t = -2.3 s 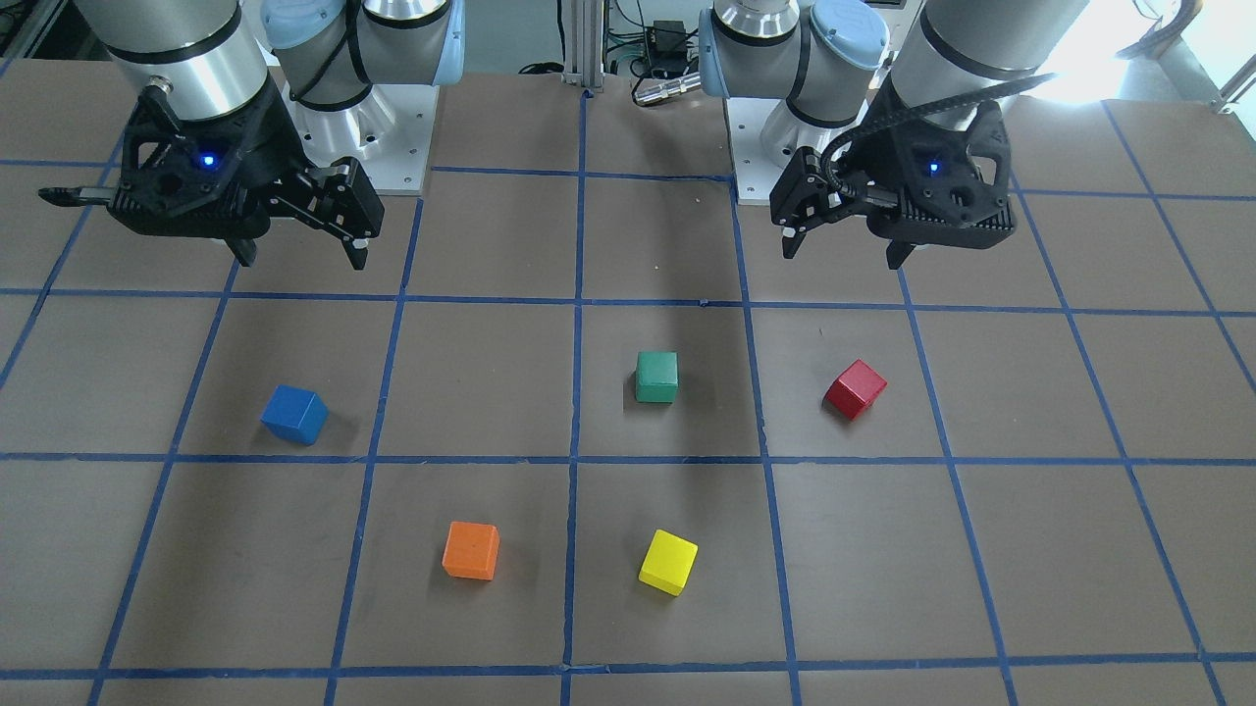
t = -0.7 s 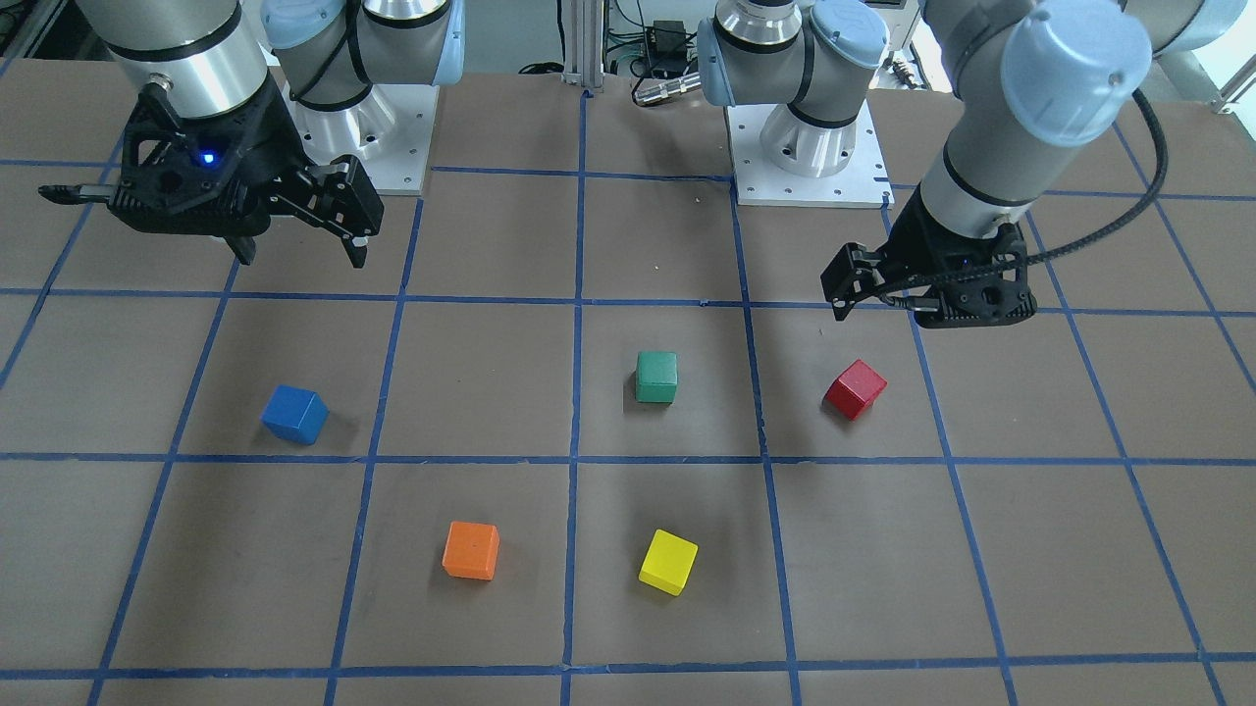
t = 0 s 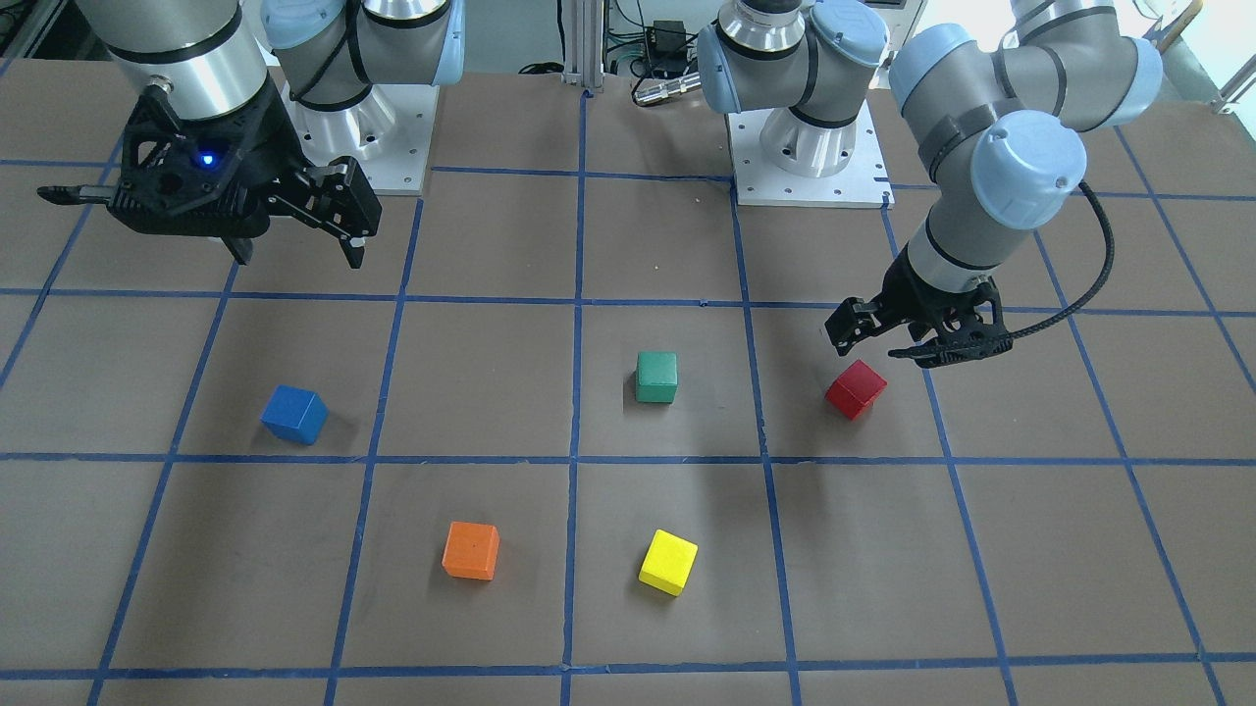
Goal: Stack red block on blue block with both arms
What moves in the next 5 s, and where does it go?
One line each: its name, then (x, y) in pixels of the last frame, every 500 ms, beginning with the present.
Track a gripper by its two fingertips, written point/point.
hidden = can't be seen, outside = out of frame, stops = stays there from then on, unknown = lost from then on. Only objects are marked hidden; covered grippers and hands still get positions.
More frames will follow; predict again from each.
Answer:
red block: (856, 388) (856, 388) (856, 388) (856, 388) (862, 393) (838, 401) (738, 403) (658, 402) (602, 396) (546, 390) (528, 388)
robot's left gripper: (905, 339)/(841, 354) (889, 345)/(829, 361) (886, 358)/(827, 374) (882, 372)/(830, 390) (879, 382)/(845, 393) (896, 396)/(855, 402) (808, 401)/(762, 398) (649, 381)/(603, 378) (576, 381)/(534, 377) (552, 388)/(513, 383) (566, 381)/(505, 374)

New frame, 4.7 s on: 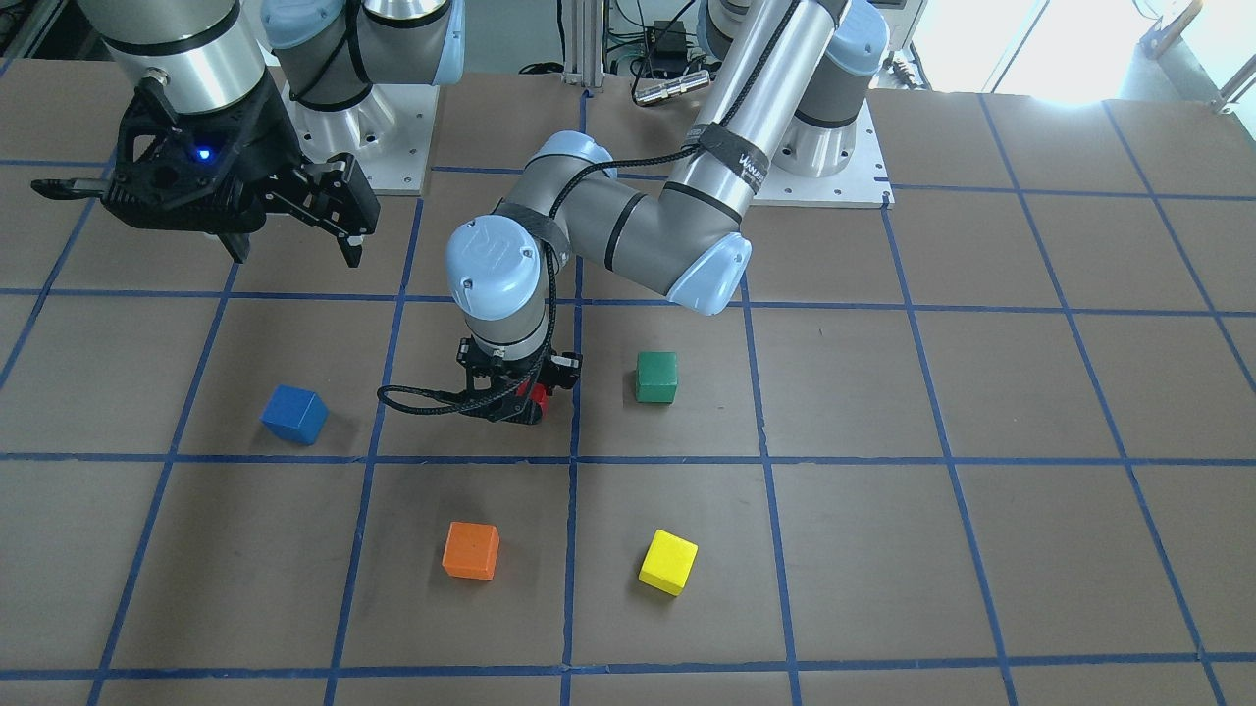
red block: (528, 388) (528, 388) (528, 388) (528, 388) (528, 388) (528, 388) (528, 388) (528, 388) (518, 388) (486, 388) (455, 388)
robot's left gripper: (552, 387)/(513, 382) (578, 376)/(509, 369) (679, 374)/(600, 372) (839, 334)/(750, 329) (881, 281)/(788, 275) (873, 243)/(781, 236) stops
robot's right gripper: (352, 259)/(249, 254) (350, 259)/(248, 254) (361, 259)/(260, 255) (403, 265)/(309, 261) (473, 300)/(388, 296) (504, 324)/(426, 319) (550, 351)/(479, 346) (564, 367)/(497, 361) (551, 378)/(485, 370) (538, 386)/(499, 381) (517, 383)/(475, 380)

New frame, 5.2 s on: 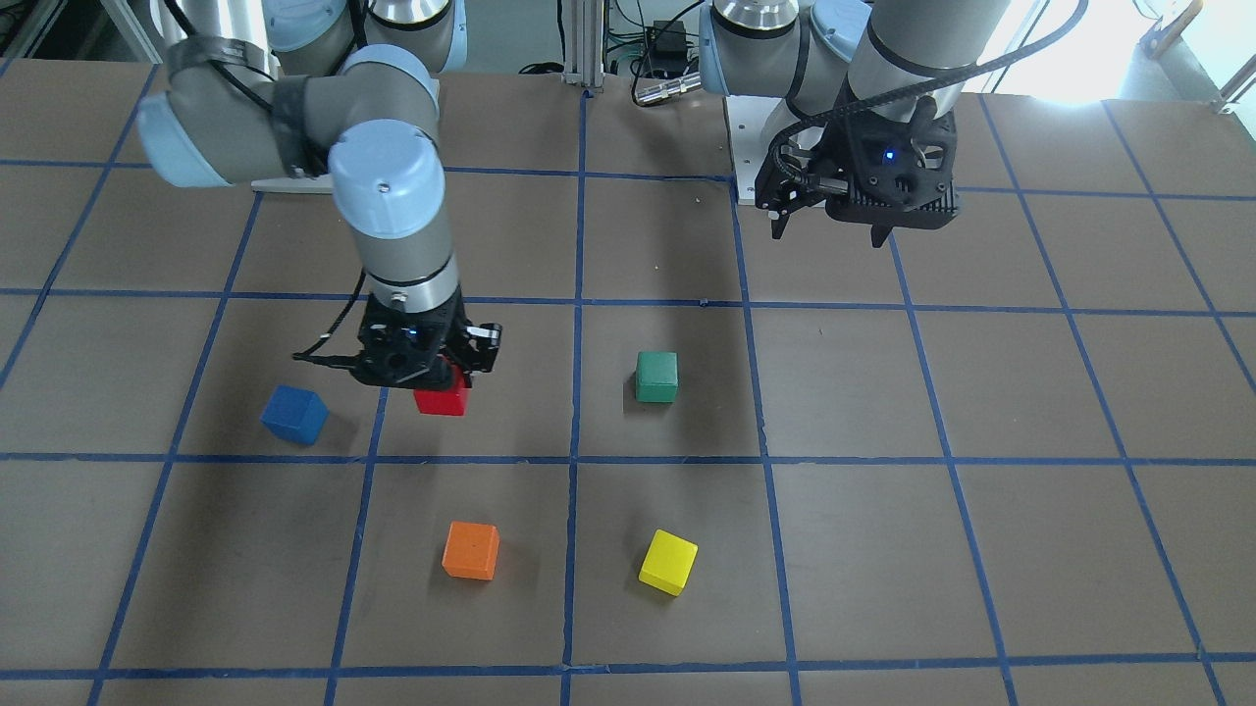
red block: (442, 388) (380, 386) (319, 383) (258, 381) (264, 387) (271, 392) stops
robot's right gripper: (472, 379)/(428, 376) (345, 371)/(298, 363) (290, 372)/(246, 363) (286, 375)/(243, 367) (293, 381)/(251, 374) (297, 386)/(255, 378) (299, 390)/(258, 382) (302, 391)/(260, 383) (292, 397)/(224, 384) (257, 334)/(173, 318) (289, 271)/(195, 265)

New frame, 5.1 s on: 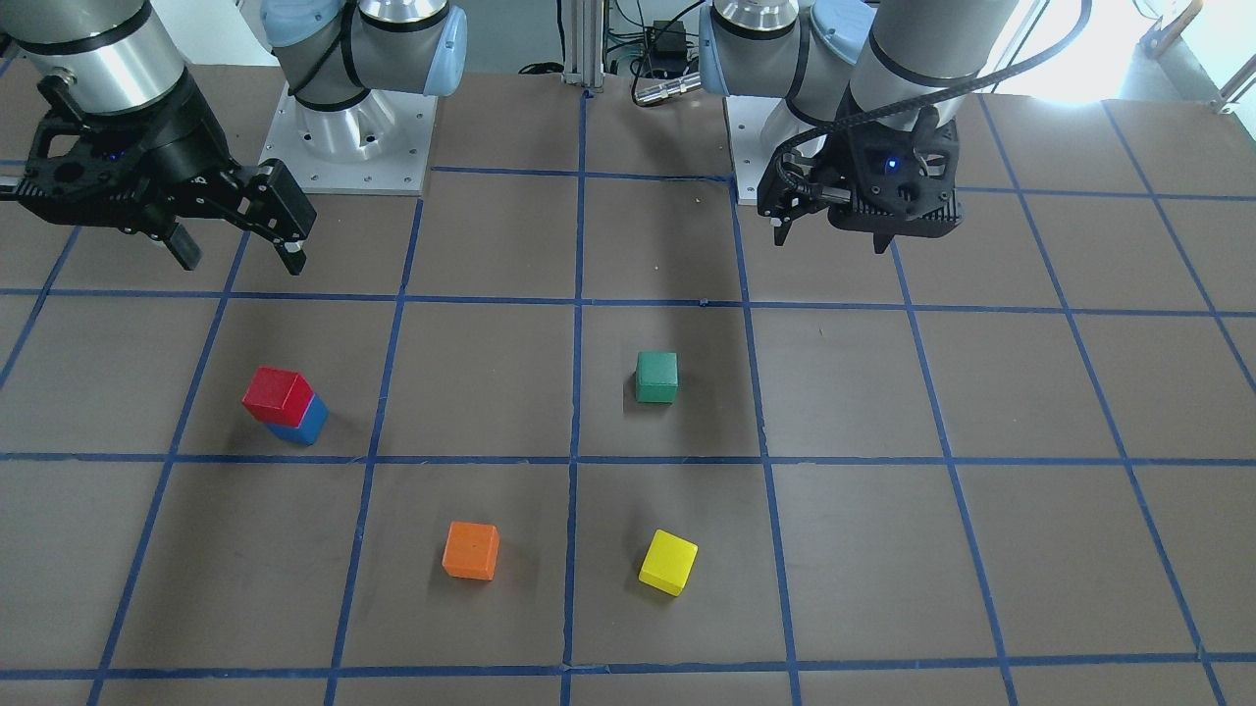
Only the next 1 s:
robot's right gripper: (296, 268)/(200, 263) (331, 276)/(233, 273) (358, 270)/(260, 268)

